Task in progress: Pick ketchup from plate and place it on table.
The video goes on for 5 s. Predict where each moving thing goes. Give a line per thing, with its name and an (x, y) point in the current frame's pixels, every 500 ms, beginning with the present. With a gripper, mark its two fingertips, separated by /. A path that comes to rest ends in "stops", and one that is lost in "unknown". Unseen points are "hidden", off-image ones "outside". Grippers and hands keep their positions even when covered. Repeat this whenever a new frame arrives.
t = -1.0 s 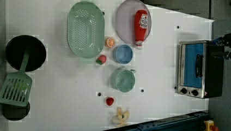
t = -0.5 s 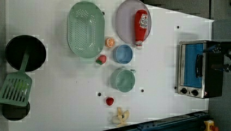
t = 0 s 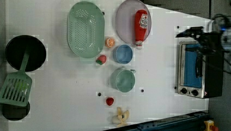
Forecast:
red plush ketchup bottle: (141, 27) (141, 27) (141, 27) (141, 27) (141, 26) (144, 25) (152, 30) (174, 36) (181, 51) (166, 66) (157, 70)
black robot gripper: (176, 37)/(185, 50) (149, 35)/(160, 42) (142, 31)/(152, 36) (140, 26)/(149, 30) (135, 25)/(143, 28) (137, 24)/(144, 27) (145, 28)/(151, 31) (166, 34)/(173, 37) (172, 49)/(178, 51) (159, 63)/(165, 65) (162, 64)/(169, 68)

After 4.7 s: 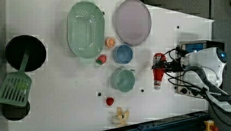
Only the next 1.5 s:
red plush ketchup bottle: (159, 69) (156, 70) (153, 71) (151, 72)
black robot gripper: (152, 67)/(158, 69) (170, 61)/(177, 68) (188, 56)/(196, 67) (204, 51)/(212, 67)

